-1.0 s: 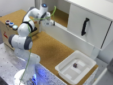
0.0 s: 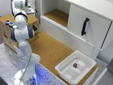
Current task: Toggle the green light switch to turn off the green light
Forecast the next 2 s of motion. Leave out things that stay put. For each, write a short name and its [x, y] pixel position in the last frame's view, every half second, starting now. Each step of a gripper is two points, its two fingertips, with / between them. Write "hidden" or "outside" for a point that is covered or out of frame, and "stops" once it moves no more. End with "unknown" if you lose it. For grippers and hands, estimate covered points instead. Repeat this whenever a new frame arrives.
gripper: [28, 16]/[21, 17] [24, 17]/[18, 18] [22, 17]/[15, 17] [17, 18]/[11, 19] [16, 20]/[12, 21]

